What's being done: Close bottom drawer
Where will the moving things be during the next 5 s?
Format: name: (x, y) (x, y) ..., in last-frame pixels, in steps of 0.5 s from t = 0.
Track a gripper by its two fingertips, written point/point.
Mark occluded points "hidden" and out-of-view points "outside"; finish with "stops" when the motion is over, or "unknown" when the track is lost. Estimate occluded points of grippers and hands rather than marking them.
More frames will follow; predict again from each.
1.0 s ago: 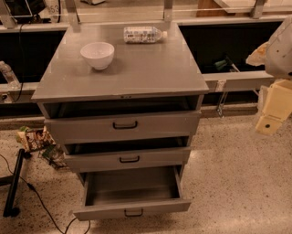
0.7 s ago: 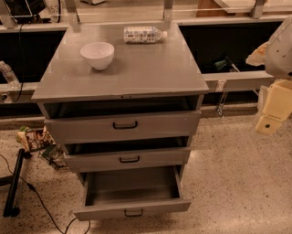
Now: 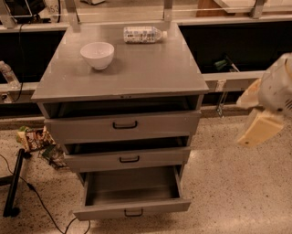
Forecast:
robot gripper with yellow fingers: (237, 104)/(239, 143) (225, 138)/(226, 163) (214, 171)/(214, 184) (206, 188)/(208, 196) (195, 225)/(197, 231) (190, 229)/(192, 232) (182, 229)/(183, 232) (171, 227)/(173, 230) (161, 226)/(162, 230) (158, 222)/(159, 226) (156, 221)/(157, 225)

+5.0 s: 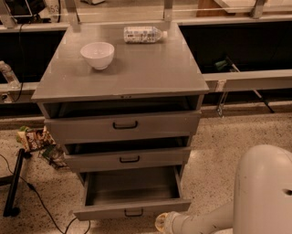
grey drawer with black handle: (132, 192) (132, 192) (132, 192) (132, 191) (132, 189) (132, 186) (132, 183) (132, 180) (132, 176) stops
robot gripper with yellow fingers: (156, 221)/(157, 225) (156, 221)/(157, 224) (154, 215)/(155, 219) (152, 210)/(153, 214) (152, 206)/(152, 209) (152, 202)/(152, 205) (152, 197)/(152, 200) (152, 192)/(152, 195) (152, 186)/(151, 190) (152, 184)/(152, 187) (150, 189)/(150, 192)

